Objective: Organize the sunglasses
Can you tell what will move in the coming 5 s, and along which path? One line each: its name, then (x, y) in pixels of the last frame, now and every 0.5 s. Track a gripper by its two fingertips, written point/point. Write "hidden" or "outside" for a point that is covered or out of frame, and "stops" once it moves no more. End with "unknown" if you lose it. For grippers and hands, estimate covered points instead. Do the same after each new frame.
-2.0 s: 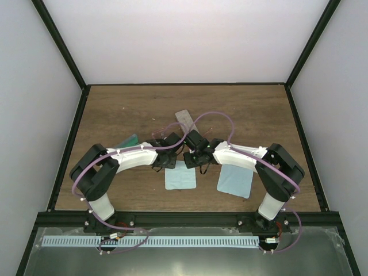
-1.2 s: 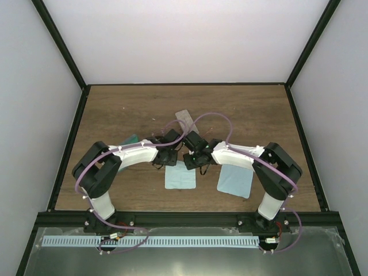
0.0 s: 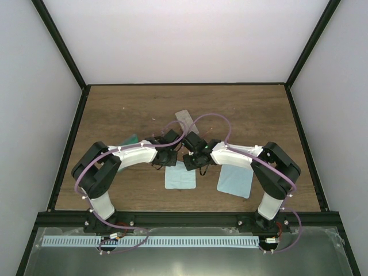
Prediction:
left gripper: (168, 161)/(172, 161) (168, 161)/(172, 161) (168, 161)/(171, 161) (169, 161)/(172, 161) (168, 162)/(172, 162) (168, 163)/(171, 163) (167, 165)/(170, 165) (166, 167)/(169, 167) (165, 169)/(169, 169) (165, 170)/(169, 170) (167, 163)/(172, 164)

